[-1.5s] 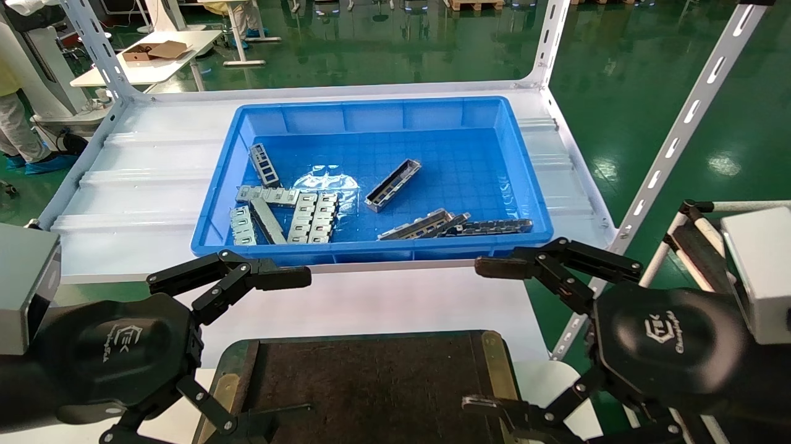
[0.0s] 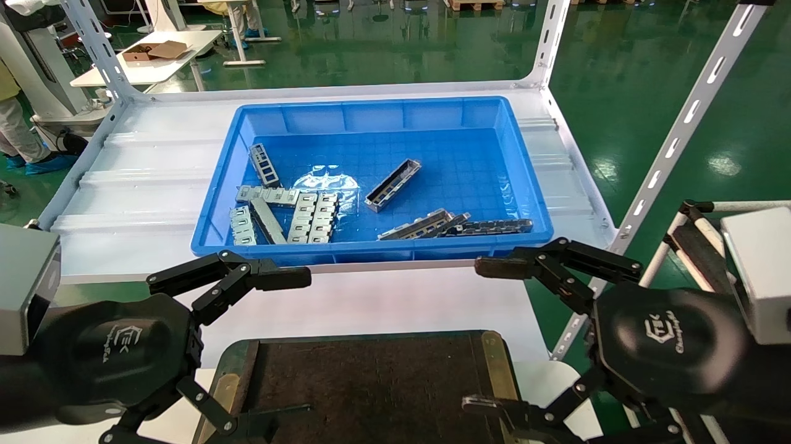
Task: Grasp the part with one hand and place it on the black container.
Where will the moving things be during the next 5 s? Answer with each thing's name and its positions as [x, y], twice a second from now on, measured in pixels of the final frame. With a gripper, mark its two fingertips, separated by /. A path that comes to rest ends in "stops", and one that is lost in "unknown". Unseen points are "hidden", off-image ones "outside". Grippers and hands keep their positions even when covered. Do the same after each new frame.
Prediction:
perforated metal bracket: [393, 184] [393, 184] [393, 184] [393, 184] [393, 184] [393, 184] [393, 184] [393, 184] [394, 163] [426, 134] [461, 173]
robot's left gripper: [305, 384]/[301, 280] [333, 301]/[318, 223] [366, 204]/[338, 156] [390, 170]/[357, 139] [392, 183]/[358, 157] [385, 197]/[352, 172] [384, 203]/[354, 182] [381, 200]/[362, 187] [379, 174]/[370, 168] [409, 154]/[400, 146] [433, 220]/[427, 210]
robot's right gripper: [516, 392]/[517, 284] [516, 392]/[517, 284] [516, 392]/[517, 284] [516, 392]/[517, 284] [516, 392]/[517, 284] [515, 392]/[517, 284] [510, 384]/[512, 289] [499, 362]/[501, 303] [494, 340]/[495, 321] [494, 333]/[494, 328] [494, 333]/[494, 328]

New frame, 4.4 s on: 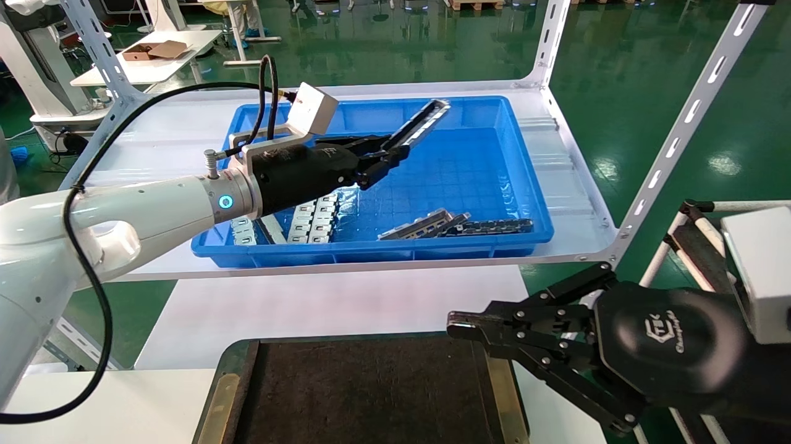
perforated metal bracket: [417, 128] [462, 155] [454, 245] [445, 334] [439, 386] [435, 384] [431, 382] [430, 382] [434, 385] stops
robot's left gripper: [402, 153]/[393, 146] [430, 196]/[423, 186] [443, 341]/[437, 329] [432, 418]/[423, 409] [426, 405]/[415, 402] [423, 396]/[412, 396] [431, 401]/[421, 402] [432, 407]/[421, 408] [436, 409]/[420, 411] [446, 401]/[417, 400] [457, 407]/[418, 388]
robot's right gripper: [494, 333]/[494, 327] [494, 333]/[494, 328] [494, 333]/[494, 328] [494, 333]/[494, 328] [494, 333]/[494, 328] [494, 333]/[494, 328] [494, 333]/[494, 328] [494, 333]/[494, 328] [494, 340]/[495, 321] [499, 363]/[502, 303] [511, 384]/[512, 289]

